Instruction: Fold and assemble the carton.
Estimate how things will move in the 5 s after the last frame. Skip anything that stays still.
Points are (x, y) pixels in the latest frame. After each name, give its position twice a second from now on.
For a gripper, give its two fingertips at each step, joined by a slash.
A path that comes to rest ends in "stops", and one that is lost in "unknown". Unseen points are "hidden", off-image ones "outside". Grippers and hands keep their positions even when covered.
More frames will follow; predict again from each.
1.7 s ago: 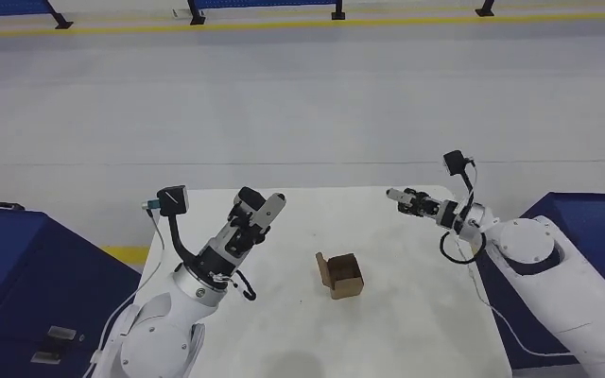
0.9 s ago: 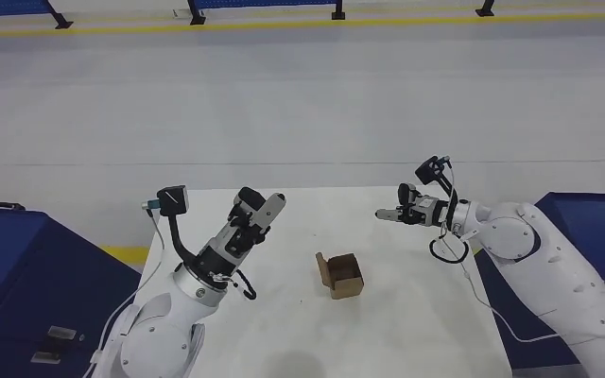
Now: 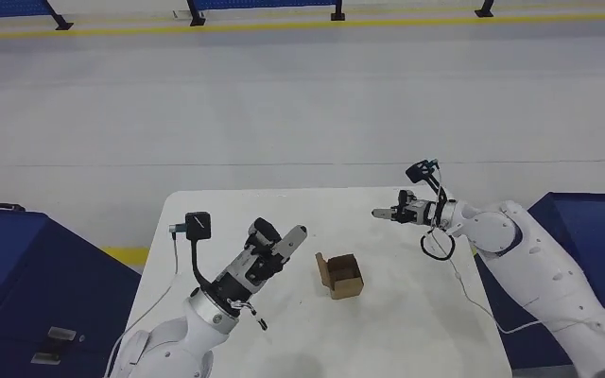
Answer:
small brown cardboard carton: (341, 276) (341, 276) (341, 276) (341, 276) (341, 276) (342, 275) (335, 270) (331, 282) (330, 293) stops
robot's left gripper: (276, 222)/(306, 231) (288, 243)/(324, 255) (312, 291)/(359, 303) (317, 283)/(360, 287) (324, 279)/(345, 280) (324, 277)/(339, 278) (320, 267)/(320, 267) (310, 277)/(310, 277) (310, 284)/(319, 284) (295, 311)/(336, 318) (294, 337)/(339, 335)
robot's right gripper: (371, 214)/(398, 199) (354, 214)/(383, 191) (348, 234)/(372, 203) (347, 234)/(372, 204) (347, 232)/(372, 203) (347, 230)/(372, 202) (348, 228)/(374, 201) (346, 231)/(371, 204) (341, 239)/(365, 210) (333, 260)/(351, 224) (332, 272)/(344, 231)

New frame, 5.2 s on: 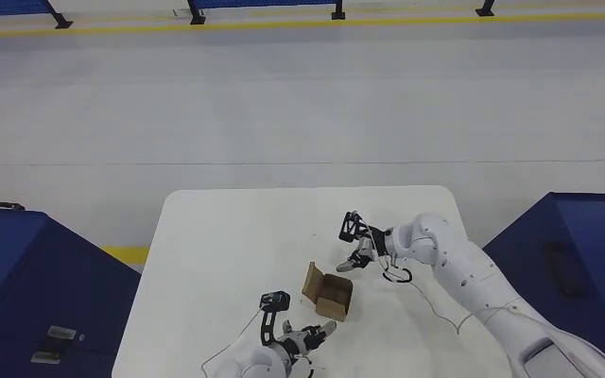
small brown cardboard carton: (329, 293) (329, 294) (329, 295) (328, 296) (328, 296) (328, 296) (330, 296) (332, 296) (333, 297) (337, 298) (345, 301)
robot's left gripper: (295, 329)/(340, 324) (299, 309)/(342, 301) (300, 311)/(343, 302) (293, 314)/(336, 304) (293, 313)/(336, 302) (292, 312)/(336, 301) (295, 312)/(339, 301) (313, 342)/(356, 337) (255, 296)/(297, 280) (289, 304)/(330, 292) (301, 308)/(344, 299)
robot's right gripper: (337, 273)/(348, 232) (340, 284)/(347, 239) (342, 286)/(347, 240) (340, 288)/(345, 241) (337, 297)/(342, 249) (336, 297)/(340, 249) (337, 297)/(342, 248) (336, 281)/(345, 233) (364, 285)/(372, 237) (363, 290)/(375, 252) (363, 290)/(375, 253)

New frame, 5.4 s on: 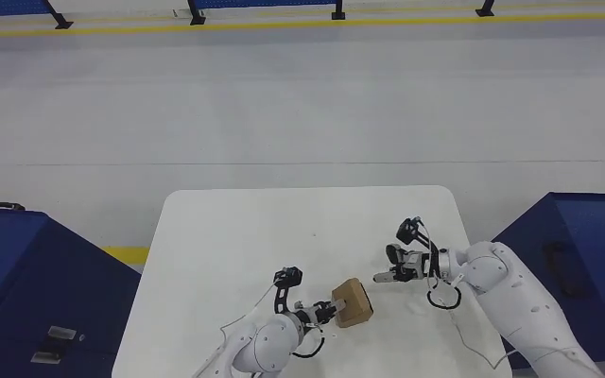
robot's left gripper: (306, 310)/(349, 301) (309, 310)/(353, 302) (310, 311)/(354, 304) (312, 312)/(355, 305) (312, 316)/(354, 307) (312, 315)/(354, 306) (313, 316)/(355, 307) (311, 314)/(354, 305) (311, 314)/(354, 304) (311, 314)/(354, 305) (317, 286)/(360, 288)
robot's right gripper: (374, 281)/(386, 253) (372, 289)/(383, 262) (362, 291)/(376, 264) (359, 292)/(371, 265) (359, 294)/(372, 266) (356, 296)/(369, 267) (355, 296)/(368, 268) (355, 294)/(368, 266) (354, 298)/(366, 268) (352, 295)/(366, 268) (350, 296)/(365, 268)

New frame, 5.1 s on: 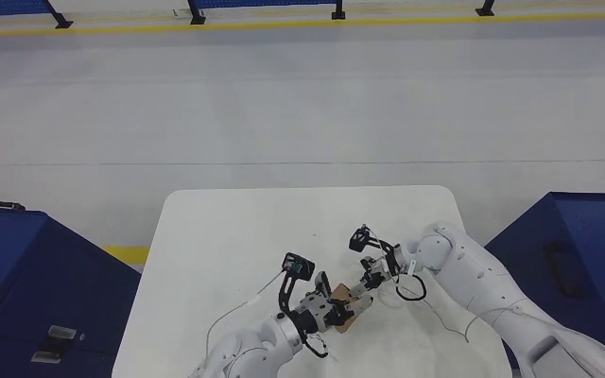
robot's left gripper: (333, 278)/(375, 302) (342, 278)/(386, 320) (330, 284)/(371, 333) (323, 289)/(364, 334) (322, 294)/(361, 336) (322, 290)/(361, 332) (319, 290)/(355, 333) (322, 290)/(358, 332) (322, 290)/(358, 332) (322, 289)/(358, 330) (327, 290)/(354, 318)
robot's right gripper: (350, 297)/(365, 268) (349, 295)/(364, 266) (349, 293)/(365, 264) (348, 294)/(364, 265) (347, 296)/(362, 267) (346, 294)/(362, 266) (346, 294)/(361, 265) (346, 295)/(362, 267) (344, 293)/(361, 265) (349, 279)/(363, 253) (350, 279)/(363, 253)

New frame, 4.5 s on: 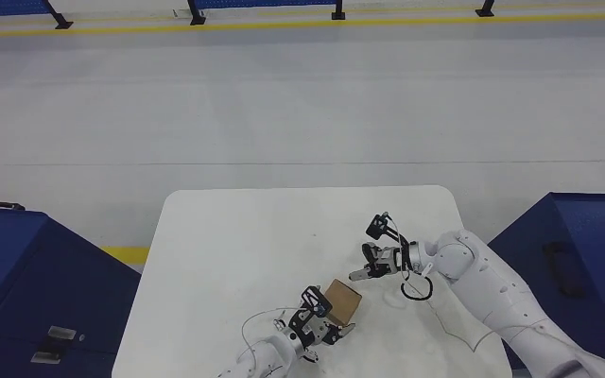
small brown cardboard carton: (340, 303) (339, 299) (343, 296) (343, 295) (337, 292) (327, 287) stops
robot's left gripper: (322, 289)/(358, 330) (327, 290)/(354, 318) (333, 289)/(359, 311) (341, 300)/(355, 298) (296, 278)/(316, 272) (331, 266)/(353, 286) (341, 270)/(342, 270) (337, 276)/(337, 276) stops
robot's right gripper: (349, 279)/(363, 253) (350, 279)/(363, 253) (364, 260)/(372, 241) stops

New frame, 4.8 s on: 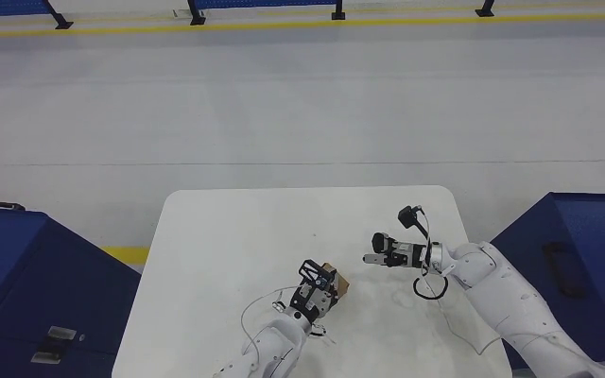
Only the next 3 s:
robot's left gripper: (339, 272)/(339, 272) (341, 271)/(341, 271) (341, 270)/(341, 270) (339, 269)/(339, 269) (339, 268)/(339, 268) (338, 272)/(338, 272) (326, 260)/(326, 260)

